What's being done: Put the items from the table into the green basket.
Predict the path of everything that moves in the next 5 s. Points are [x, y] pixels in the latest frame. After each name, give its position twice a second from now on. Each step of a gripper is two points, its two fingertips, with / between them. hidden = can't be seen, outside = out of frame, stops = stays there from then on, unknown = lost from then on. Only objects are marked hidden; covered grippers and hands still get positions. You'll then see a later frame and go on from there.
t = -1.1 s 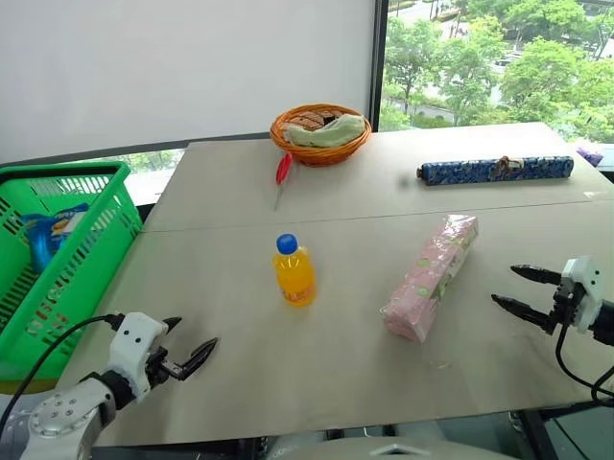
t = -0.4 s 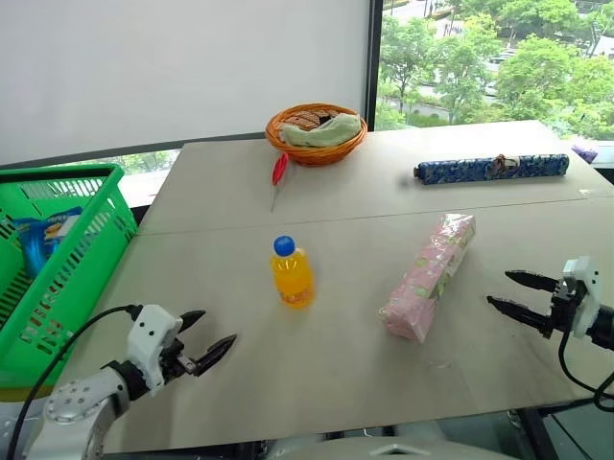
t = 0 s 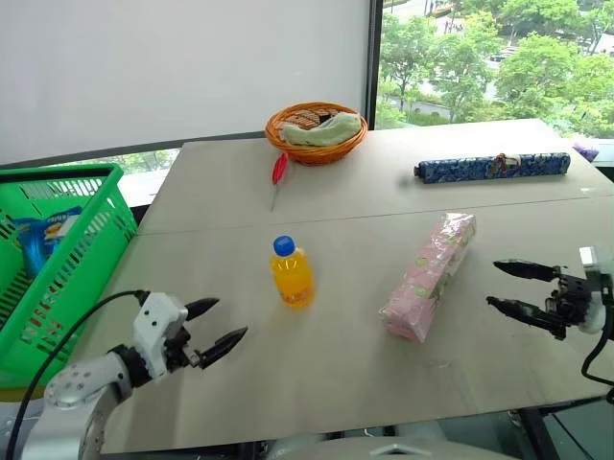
orange drink bottle: [292, 274] [294, 271] [296, 274] [333, 281] [339, 288] [329, 271] [329, 269] hidden hidden hidden hidden
pink tissue pack: [429, 278] [431, 279] [418, 273] [410, 271] [410, 272] [411, 273] [408, 273] [409, 275] [418, 278] [413, 275] [408, 272]
red-handled scissors: [278, 178] [277, 177] [260, 179] [249, 182] [251, 186] [252, 186] [249, 186] [249, 184] [260, 180] [256, 181] [251, 182]
left gripper: [220, 299]/[248, 327] [273, 259]/[296, 292] [300, 257]/[325, 286] [324, 264]/[327, 270] [326, 266]/[334, 286] [319, 272]/[335, 300] [316, 257]/[337, 282] outside outside outside outside
right gripper: [493, 263]/[485, 298] [439, 249]/[445, 300] [435, 250]/[439, 301] [430, 250]/[434, 300] [426, 244]/[428, 293] [426, 244]/[427, 293] [426, 243]/[426, 291] [381, 205]/[377, 254] [319, 163]/[312, 214] [368, 181]/[354, 225] [416, 199]/[395, 236]

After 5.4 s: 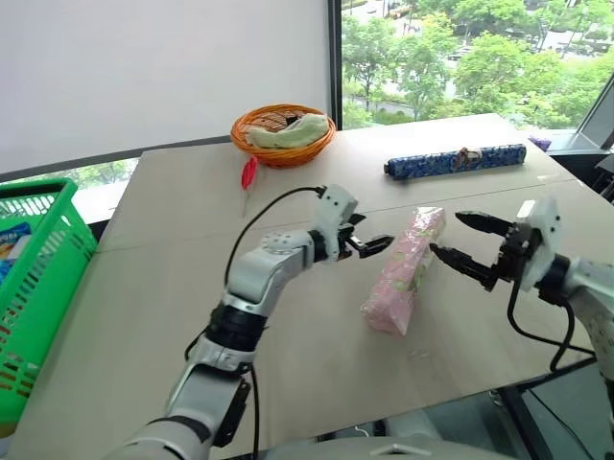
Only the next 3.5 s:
pink tissue pack: [404, 270] [390, 268] [378, 264] [366, 251] [171, 142] [2, 241] [8, 244] [4, 278]
red-handled scissors: [248, 183] [226, 193] [217, 205] [212, 205] [218, 198] [272, 183] [298, 180] [279, 183]
left gripper: [366, 217]/[394, 237] [377, 232]/[399, 254] [378, 244]/[388, 254] [365, 231]/[371, 238] [163, 127]/[172, 134] outside outside [185, 190]/[226, 208]
right gripper: [455, 214]/[429, 245] [469, 226]/[438, 254] [477, 234]/[442, 260] [460, 223]/[428, 252] [393, 179]/[368, 211] [317, 176]/[307, 221] [307, 184]/[298, 230] [357, 207]/[342, 241]

